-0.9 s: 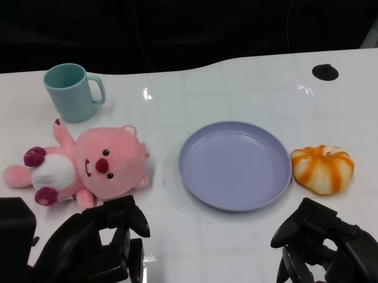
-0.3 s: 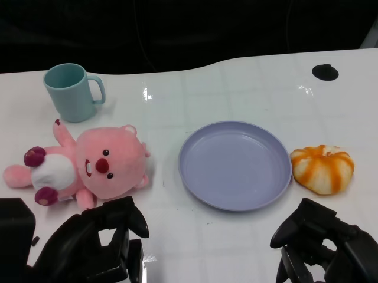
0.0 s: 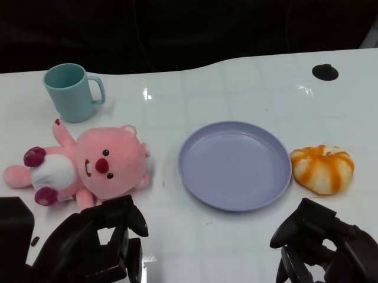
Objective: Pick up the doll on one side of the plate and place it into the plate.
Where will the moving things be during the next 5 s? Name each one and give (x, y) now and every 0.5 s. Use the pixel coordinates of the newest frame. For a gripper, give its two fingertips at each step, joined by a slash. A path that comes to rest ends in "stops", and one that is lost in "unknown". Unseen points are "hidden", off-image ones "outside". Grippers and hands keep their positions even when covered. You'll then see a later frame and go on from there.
pink plush doll: (84, 166) (84, 166) (84, 166) (84, 166) (84, 166) (84, 166) (84, 164) (82, 160) (84, 159) (94, 150) (126, 139)
left gripper: (138, 282)/(146, 236) (142, 279)/(148, 229) (153, 233)/(156, 186) (126, 214)/(130, 158) (98, 195)/(104, 131) (79, 185)/(85, 121) (70, 190)/(77, 135) (65, 186)/(72, 141) (69, 182)/(74, 141) (81, 174)/(84, 131) (113, 164)/(117, 118)

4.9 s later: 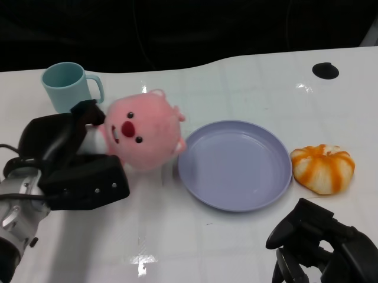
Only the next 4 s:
pink plush doll: (113, 139) (177, 139) (222, 140) (226, 146) (230, 153) stops
left gripper: (100, 165)/(104, 118) (161, 163)/(167, 116) (204, 160)/(211, 117) (206, 160)/(215, 112) (209, 160)/(219, 107) (191, 165)/(204, 115) (170, 195)/(184, 148) (151, 249)/(165, 201) (135, 280)/(153, 226)

